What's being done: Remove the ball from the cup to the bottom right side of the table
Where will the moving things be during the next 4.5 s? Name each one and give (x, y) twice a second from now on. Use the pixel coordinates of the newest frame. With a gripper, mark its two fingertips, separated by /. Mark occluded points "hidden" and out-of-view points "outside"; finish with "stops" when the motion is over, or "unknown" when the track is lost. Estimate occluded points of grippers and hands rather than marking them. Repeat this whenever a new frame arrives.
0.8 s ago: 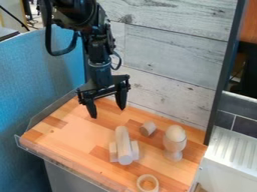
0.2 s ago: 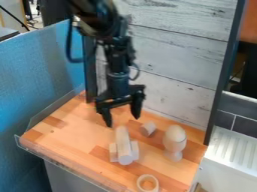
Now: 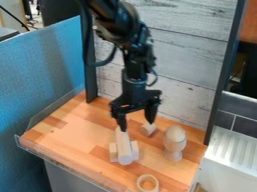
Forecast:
wooden ball: (175, 135) (175, 135) (174, 136) (173, 137) (172, 136) (170, 130) (162, 110) (151, 144) (150, 157) (150, 169)
wooden egg cup: (174, 146) (174, 146) (174, 147) (172, 149) (172, 148) (170, 147) stops
black robot gripper: (124, 131)/(151, 123) (145, 127)/(170, 120) (158, 129)/(182, 122) (160, 138)/(183, 132) (163, 138)/(184, 133) (163, 132)/(181, 125) (153, 113)/(172, 105) (140, 148)/(163, 141) (139, 160)/(162, 154) (138, 173)/(162, 167)

